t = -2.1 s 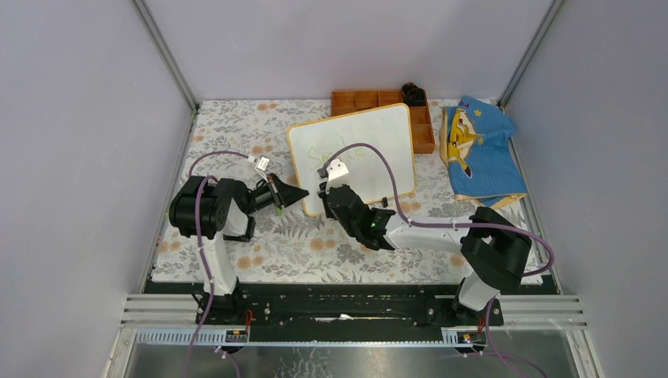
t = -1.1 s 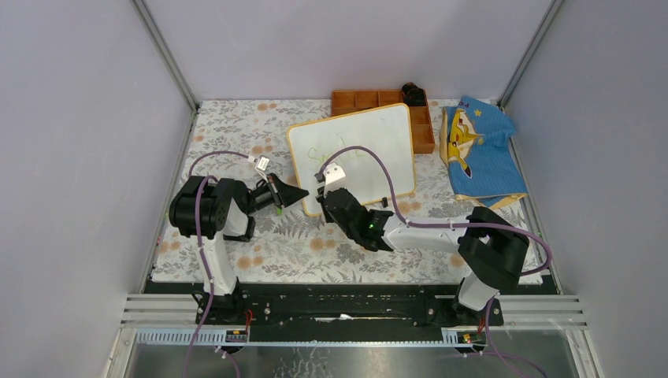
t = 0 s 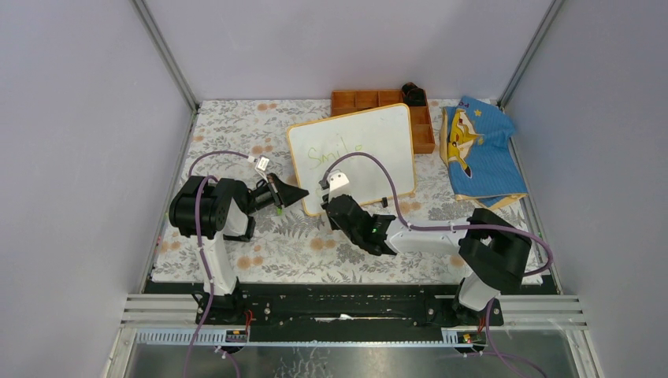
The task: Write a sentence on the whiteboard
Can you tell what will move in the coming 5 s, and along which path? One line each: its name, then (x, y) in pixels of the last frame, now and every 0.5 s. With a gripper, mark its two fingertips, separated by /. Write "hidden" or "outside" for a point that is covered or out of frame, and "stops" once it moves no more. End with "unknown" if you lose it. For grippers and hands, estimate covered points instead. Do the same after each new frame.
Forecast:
green marker: (326, 196) (333, 188) (338, 180) (336, 178) (337, 181) (342, 185) (345, 186) (337, 183) (335, 182) (341, 181) (351, 181)
robot's right gripper: (330, 207)/(332, 206) (327, 206)/(329, 205) (339, 186)/(341, 185) (335, 185)/(337, 184) (335, 189)/(337, 188) (341, 200)/(343, 199) (341, 195)/(344, 194) (332, 192)/(334, 192) (332, 193)/(334, 192) (339, 189)/(341, 188) (351, 191)/(353, 191)

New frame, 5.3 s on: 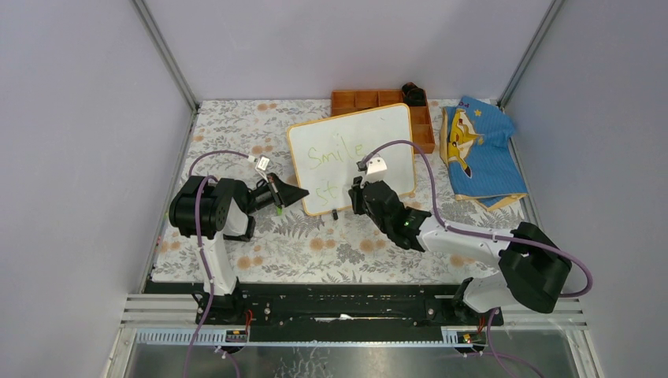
robot's right gripper: (351, 191)/(354, 190) (349, 185)/(351, 184) (345, 186)/(348, 186) (349, 194)/(351, 194) (352, 190)/(354, 189) (352, 184)/(354, 183) (354, 189)/(356, 188) (357, 186)/(359, 185) (357, 182)/(359, 181) (359, 186)/(362, 186) (364, 183)/(366, 183)

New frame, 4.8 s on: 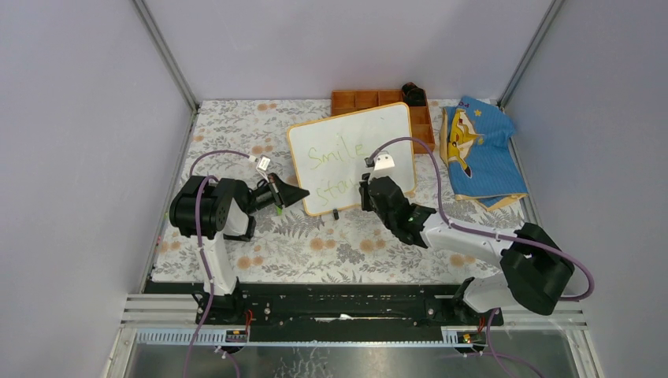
green marker: (365, 178) (373, 164) (370, 165) (371, 178) (371, 181) (393, 176) (387, 171) (380, 166) (378, 166) (381, 169) (384, 173)
robot's right gripper: (362, 188)/(364, 187) (367, 173)/(369, 173) (365, 175)/(367, 175) (365, 192)/(367, 192) (357, 202)/(359, 201) (392, 173)/(394, 174) (386, 184)/(388, 184) (371, 172)/(374, 172) (373, 167)/(375, 167) (374, 168)/(376, 168) (378, 183)/(380, 182)

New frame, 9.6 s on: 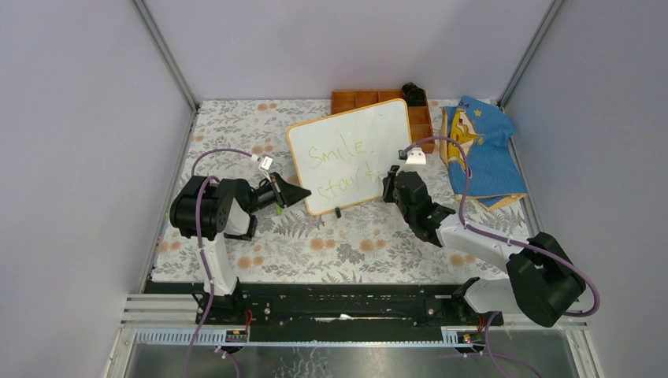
green marker: (392, 170) (396, 168) (396, 168) (397, 167) (397, 168) (396, 164) (398, 159) (400, 159) (401, 162) (402, 165) (405, 157)
robot's right gripper: (386, 179)/(388, 179) (388, 176)/(390, 176) (389, 172)/(391, 172) (389, 174)/(392, 175) (391, 180)/(393, 180) (389, 173)/(391, 173) (391, 168)/(393, 168) (392, 168)/(394, 168) (393, 172)/(396, 173) (394, 176)/(397, 176) (397, 167)/(400, 167)

